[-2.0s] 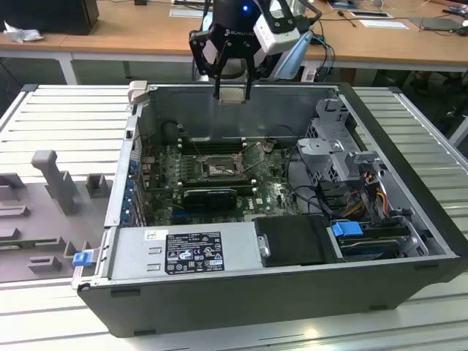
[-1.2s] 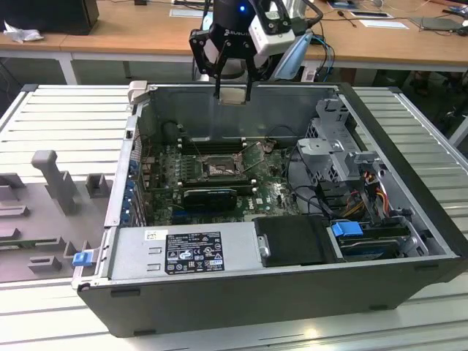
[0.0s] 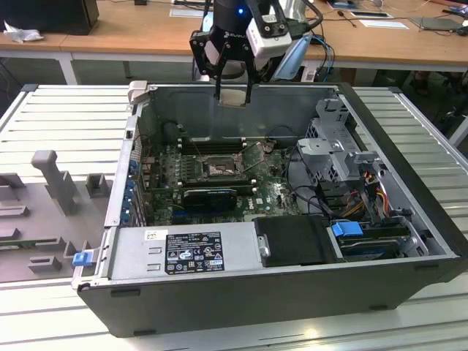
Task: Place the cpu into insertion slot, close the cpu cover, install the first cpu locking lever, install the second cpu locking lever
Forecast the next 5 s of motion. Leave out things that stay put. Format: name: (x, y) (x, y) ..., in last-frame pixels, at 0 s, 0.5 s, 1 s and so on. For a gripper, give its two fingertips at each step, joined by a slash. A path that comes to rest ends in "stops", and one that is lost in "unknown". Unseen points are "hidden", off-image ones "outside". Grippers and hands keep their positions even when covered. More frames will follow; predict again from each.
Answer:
gripper: (245, 109)/(219, 106) (246, 110)/(220, 106) (246, 111)/(221, 106) (247, 112)/(222, 106) (247, 113)/(222, 106) (247, 113)/(223, 106) (247, 114)/(224, 106) (247, 115)/(224, 106) (248, 116)/(226, 106) stops

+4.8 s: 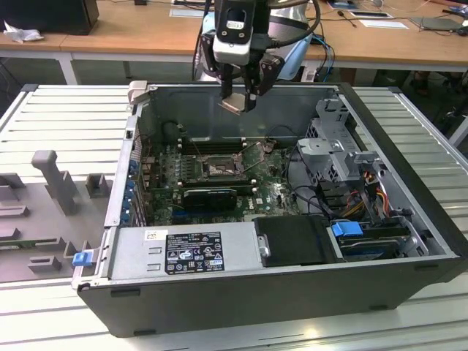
square silver cpu: (235, 104) (236, 105) (235, 107) (232, 112) (231, 114) (232, 117) (232, 117) (233, 118) stops
gripper: (248, 118)/(227, 107) (248, 120)/(229, 108) (246, 123)/(229, 110) (242, 129)/(227, 115) (241, 132)/(227, 118) (241, 134)/(227, 120) (240, 135)/(228, 120) stops

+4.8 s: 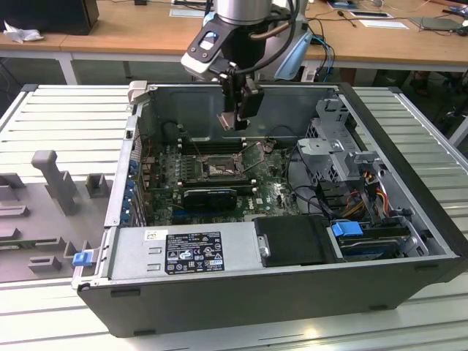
gripper: (239, 138)/(230, 122) (239, 138)/(231, 122) (239, 139)/(232, 123) (238, 139)/(234, 123) (238, 141)/(234, 124) (238, 142)/(234, 125) (237, 142)/(234, 125) (237, 142)/(235, 126) (237, 142)/(235, 126) (237, 145)/(235, 128) (238, 148)/(237, 132)

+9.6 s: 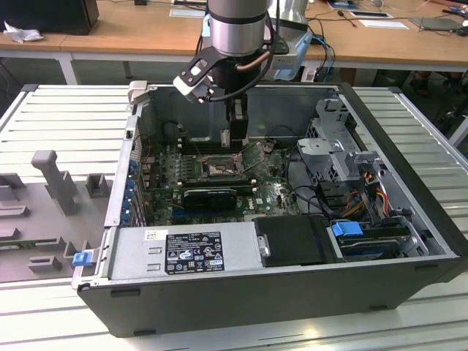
square silver cpu: (234, 138) (233, 139) (233, 140) (232, 141) (232, 142) (231, 142) (231, 143) (230, 143) (230, 146) (229, 148) (228, 151)
gripper: (236, 156)/(234, 140) (236, 157)/(233, 140) (235, 158)/(232, 141) (234, 159)/(232, 142) (234, 159)/(231, 143) (233, 160)/(231, 143) (233, 161)/(230, 144) (232, 161)/(230, 145) (232, 163)/(230, 146) (230, 167)/(228, 151) (230, 170)/(228, 153)

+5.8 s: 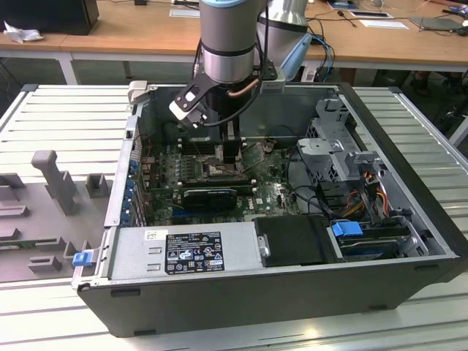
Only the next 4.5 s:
gripper: (230, 172)/(227, 155) (228, 173)/(226, 157) (228, 174)/(226, 158) (228, 175)/(225, 158) (227, 175)/(225, 159) (227, 176)/(224, 159) (226, 176)/(224, 159) (225, 176)/(223, 160) (223, 178)/(221, 161) (222, 180)/(221, 163)

